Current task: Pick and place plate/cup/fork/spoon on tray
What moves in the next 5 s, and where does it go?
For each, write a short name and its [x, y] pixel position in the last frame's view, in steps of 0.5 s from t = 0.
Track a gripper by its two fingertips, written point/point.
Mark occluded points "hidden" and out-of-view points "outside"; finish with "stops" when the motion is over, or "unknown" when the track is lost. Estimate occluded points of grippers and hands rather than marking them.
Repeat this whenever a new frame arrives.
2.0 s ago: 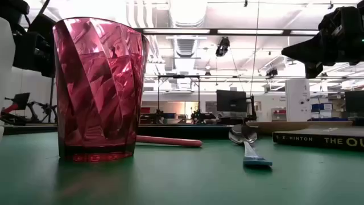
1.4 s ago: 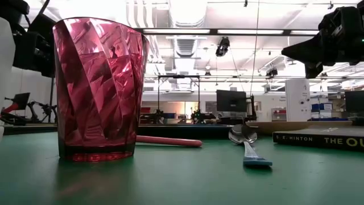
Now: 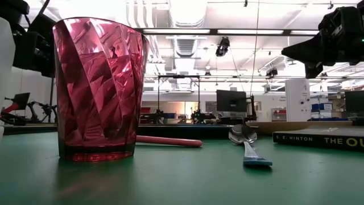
robot's left gripper: [94, 71]/[94, 70] [97, 53]/[97, 53] [96, 25]/[96, 24] [96, 9]/[96, 9] [94, 6]/[94, 6] stops
robot's right gripper: [283, 62]/[283, 62] [282, 43]/[282, 43] [283, 31]/[283, 31] [272, 31]/[272, 31] [228, 22]/[228, 22] [174, 25]/[174, 25] [144, 12]/[144, 12] [130, 2]/[130, 3] outside/[127, 6] outside/[111, 5] [113, 16]/[119, 34]

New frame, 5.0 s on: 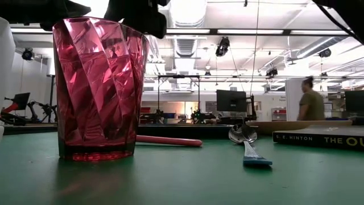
red translucent cup: [99, 89] [99, 89] [98, 88] [97, 87] [96, 79] [103, 62] [134, 58] [142, 76] [148, 90] [154, 103] [157, 112]
robot's left gripper: [93, 7]/[93, 7] [93, 8]/[93, 7] [93, 8]/[93, 7] [93, 8]/[93, 7] [93, 8]/[93, 7] [93, 8]/[93, 7] [93, 8]/[93, 7] [93, 7]/[93, 7] [90, 3]/[90, 2] stops
robot's right gripper: [113, 16]/[119, 34] [108, 37]/[114, 54] [98, 39]/[104, 56] [101, 45]/[104, 53] [103, 50]/[103, 50] [121, 36]/[121, 36] [144, 53]/[144, 53] [152, 67]/[152, 67] [148, 77]/[148, 77] [160, 93]/[160, 93] [163, 100]/[165, 101]

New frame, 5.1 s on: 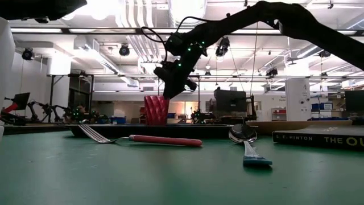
red translucent cup: [156, 113] [156, 113] [156, 113] [137, 113] [132, 113] stops
robot's right gripper: [163, 100]/[166, 101] [178, 88]/[180, 89] [168, 113]/[168, 113] [150, 107]/[150, 107] [143, 113]/[143, 113] [133, 106]/[133, 106] [133, 96]/[133, 96] [168, 83]/[168, 83] [226, 89]/[226, 89] [271, 106]/[272, 106] [271, 118]/[278, 120]

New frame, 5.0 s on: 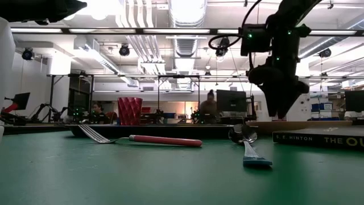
tan plate: [299, 128] [299, 128] [299, 128] [298, 123] [298, 117] [282, 109] [244, 96] [203, 99] [189, 108] [182, 117] [178, 123]
robot's right gripper: [271, 118]/[278, 120] [270, 124]/[277, 126] [274, 131]/[279, 131] [276, 131]/[277, 131] [276, 124]/[277, 124] [259, 94]/[259, 94] [228, 84]/[228, 84] [188, 92]/[188, 92] [168, 112]/[168, 112] [167, 118]/[167, 118] [172, 124]/[172, 123]

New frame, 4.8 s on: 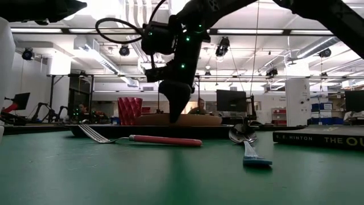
robot's left gripper: [88, 3]/[89, 2] [88, 3]/[89, 2] [88, 3]/[89, 3] [88, 3]/[89, 3] outside outside outside outside outside [152, 87]/[148, 85] [144, 124]/[138, 125]
robot's right gripper: [172, 123]/[172, 123] [173, 120]/[174, 119] [155, 72]/[156, 74] outside/[158, 4] [198, 23]/[199, 30] [229, 28]/[229, 33] [232, 29]/[232, 33] [236, 35]/[235, 38] stops

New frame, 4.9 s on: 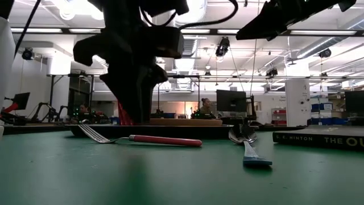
fork with red handle: [141, 138] [141, 138] [137, 112] [133, 86] [117, 98] [113, 108] [115, 113] [117, 119] [117, 124] stops
robot's left gripper: [145, 122]/[139, 122] [146, 144]/[141, 145] [144, 135]/[142, 135] [140, 81]/[138, 82] [121, 100]/[117, 100] [121, 109]/[118, 109] [126, 111]/[122, 111] [118, 123]/[115, 123] [120, 127]/[117, 127] stops

